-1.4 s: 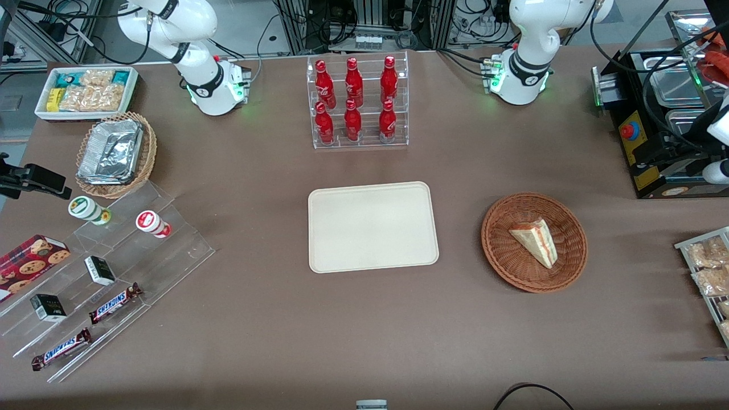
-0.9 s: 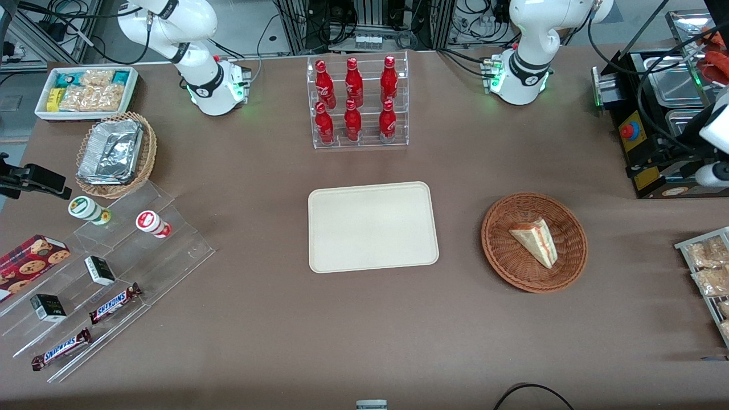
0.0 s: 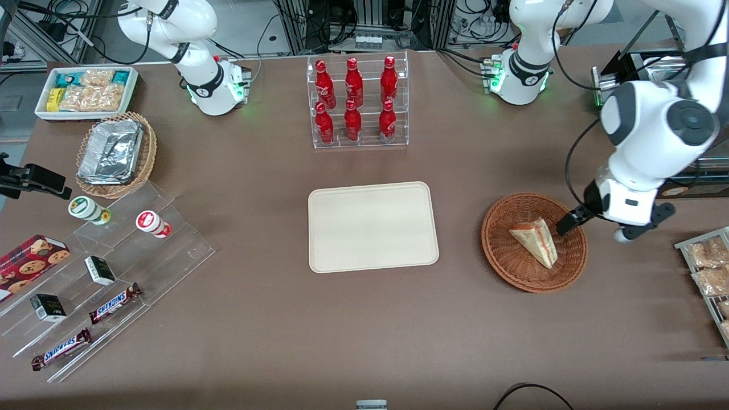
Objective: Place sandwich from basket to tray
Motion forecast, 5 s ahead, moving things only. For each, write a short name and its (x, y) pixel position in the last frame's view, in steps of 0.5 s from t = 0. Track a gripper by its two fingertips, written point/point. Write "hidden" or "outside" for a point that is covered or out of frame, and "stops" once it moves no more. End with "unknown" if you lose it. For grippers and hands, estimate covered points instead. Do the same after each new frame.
triangular sandwich: (536, 241) (536, 241) (536, 241) (538, 244) (544, 253) (519, 234) (432, 217) (380, 215) (372, 223) (368, 230) (368, 230)
gripper: (560, 233)/(588, 215) (539, 224)/(563, 206) (528, 231)/(549, 213) (526, 239)/(541, 227) (537, 246)/(545, 240) (516, 220)/(522, 217) (425, 196)/(432, 195) (375, 196)/(381, 196) (363, 212)/(369, 212) (366, 217)/(371, 217) (356, 218)/(382, 216)

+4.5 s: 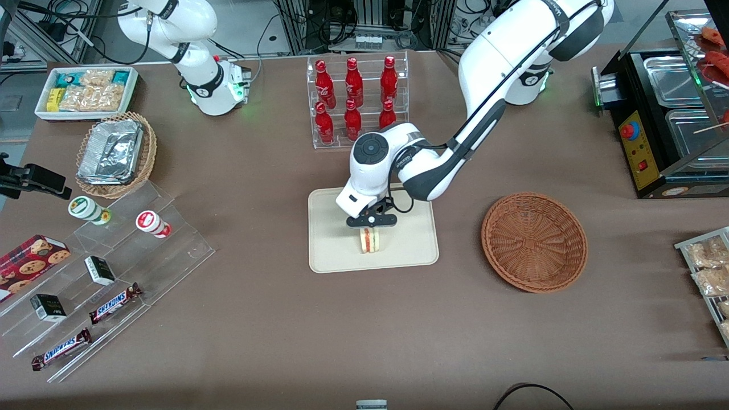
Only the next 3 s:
gripper: (366, 217)/(371, 216) (357, 218)/(381, 216) (359, 210)/(393, 203) (435, 195)/(472, 177) (530, 180)/(574, 167) (597, 170)/(646, 166) (613, 168)/(663, 168)

